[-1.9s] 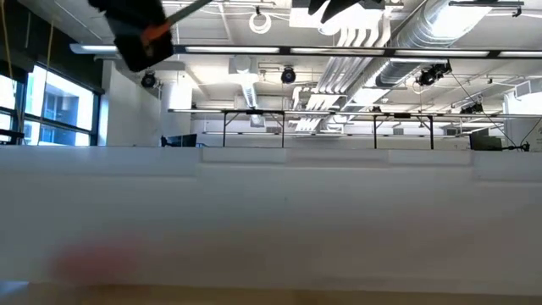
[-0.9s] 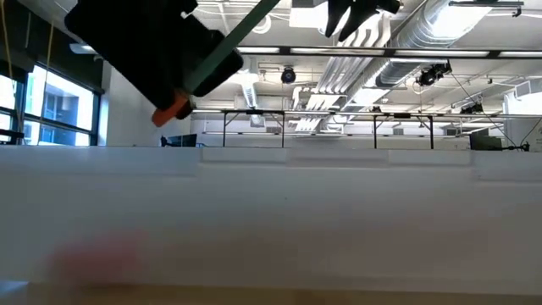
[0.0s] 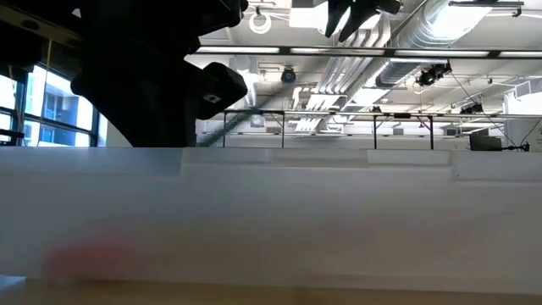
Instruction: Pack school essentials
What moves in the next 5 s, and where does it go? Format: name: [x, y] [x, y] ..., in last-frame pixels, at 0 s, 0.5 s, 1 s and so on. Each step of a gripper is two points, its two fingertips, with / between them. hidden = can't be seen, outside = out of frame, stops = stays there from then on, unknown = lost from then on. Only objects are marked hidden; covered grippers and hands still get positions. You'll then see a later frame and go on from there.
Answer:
robot's left gripper: [199, 186]/[187, 187] [201, 184]/[179, 185] [209, 149]/[191, 149] [228, 111]/[223, 109] [210, 90]/[211, 87] [187, 128]/[191, 125] [186, 134]/[190, 132] [195, 129]/[198, 128] stops
robot's right gripper: [328, 38]/[339, 42] [328, 38]/[339, 42] [330, 42]/[340, 45] [334, 51]/[342, 52] [334, 58]/[339, 61] [328, 62]/[331, 68] [319, 84]/[323, 88] [311, 112]/[314, 115] [305, 121]/[304, 122] [302, 126]/[301, 128] [309, 138]/[305, 142]

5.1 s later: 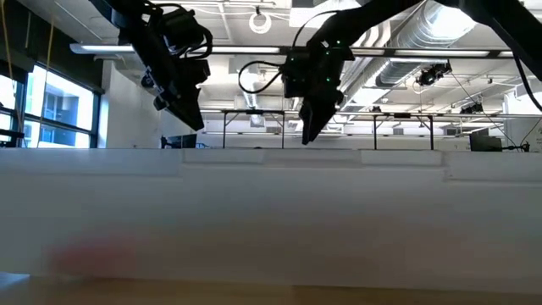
translucent plastic pencil box: [273, 216] [273, 216] [273, 216] [273, 216] [273, 216] [273, 216] [273, 216] [273, 216] [273, 216] [273, 216] [261, 215]
robot's left gripper: [198, 127]/[201, 126] [198, 127]/[201, 126] [198, 127]/[201, 126] [198, 126]/[201, 126] [198, 127]/[201, 126] [198, 126]/[202, 125] [212, 116]/[216, 115] [208, 119]/[212, 118] [202, 122]/[206, 121] [187, 110]/[191, 109] [160, 97]/[164, 96]
robot's right gripper: [309, 140]/[304, 144] [310, 153]/[303, 158] [314, 171]/[308, 175] [317, 165]/[313, 172] [320, 105]/[323, 122] [347, 102]/[356, 126] [376, 128]/[392, 145] [396, 134]/[407, 141] [439, 158]/[439, 158] [446, 205]/[446, 205] [394, 213]/[394, 213]

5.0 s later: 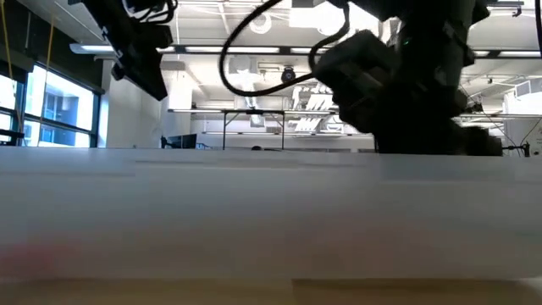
translucent plastic pencil box: [261, 215] [227, 217] [180, 217] [161, 219] [152, 219] stops
robot's right gripper: [394, 213]/[394, 213] [350, 208]/[350, 208] [299, 202]/[299, 202] [295, 182]/[295, 182] [339, 184]/[339, 184] [295, 143]/[295, 143] [265, 117]/[265, 117] [301, 127]/[301, 127] [320, 134]/[321, 136] [318, 146]/[312, 148] [307, 171]/[300, 169]

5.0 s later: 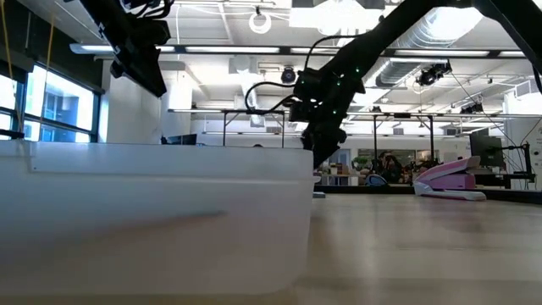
flat teal and white package: [310, 195] [310, 195] [310, 195] [310, 195] [310, 195] [310, 195] [311, 195] [288, 158] [261, 111] [233, 65] [186, 48]
robot's right gripper: [307, 171]/[300, 169] [307, 185]/[302, 183] [309, 194]/[303, 191] [309, 195]/[305, 191] [308, 194]/[305, 190] [312, 200]/[310, 196] [311, 196]/[310, 194] [299, 152]/[301, 152] [264, 105]/[274, 114] [225, 58]/[246, 94] [165, 16]/[198, 74]

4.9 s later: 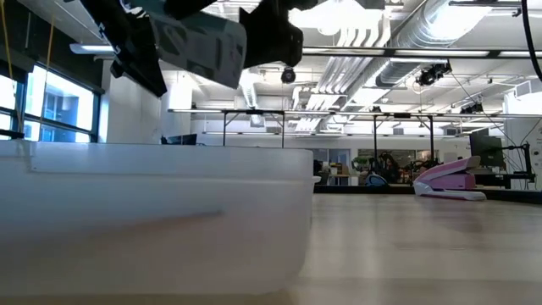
flat teal and white package: [194, 41] [155, 79] [147, 127] hidden hidden hidden hidden hidden hidden hidden hidden
robot's left gripper: [160, 93]/[164, 91] [160, 93]/[164, 91] [160, 93]/[164, 91] [160, 93]/[164, 91] [160, 93]/[164, 91] [160, 93]/[164, 91] [161, 92]/[166, 90] [177, 81]/[183, 76] [181, 87]/[189, 82] [174, 144]/[185, 141] [152, 164]/[164, 163]
robot's right gripper: [171, 17]/[204, 74] [138, 69]/[187, 120] [141, 128]/[196, 158] [128, 65]/[191, 128] [171, 27]/[210, 69] [233, 9]/[260, 32] [268, 26]/[288, 34] [309, 36]/[328, 35] [327, 57]/[344, 55] [339, 67]/[356, 65] [338, 67]/[355, 65]

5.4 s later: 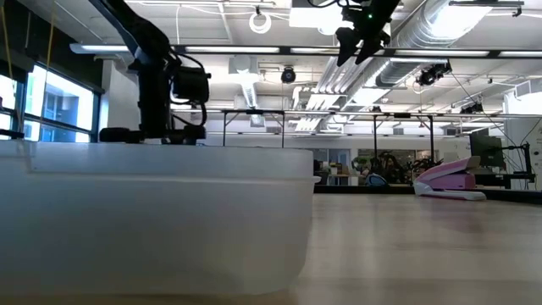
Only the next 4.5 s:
small orange-red eraser: hidden hidden hidden hidden [183, 126] [144, 127] [79, 128] [25, 133] hidden hidden
robot's left gripper: [150, 176]/[167, 175] [147, 196]/[165, 196] [147, 198]/[159, 198] [155, 192]/[162, 193] [179, 153]/[185, 151] [159, 117]/[161, 110] [92, 113]/[86, 102] [36, 161]/[20, 153] [41, 182]/[8, 170] [35, 155]/outside
robot's right gripper: [337, 67]/[355, 65] [337, 67]/[354, 65] [337, 67]/[355, 65] [338, 67]/[355, 66] [338, 68]/[355, 66] [327, 62]/[346, 67] [312, 46]/[331, 57] [306, 23]/[326, 44] [315, 18]/[331, 40] [330, 22]/[341, 44]

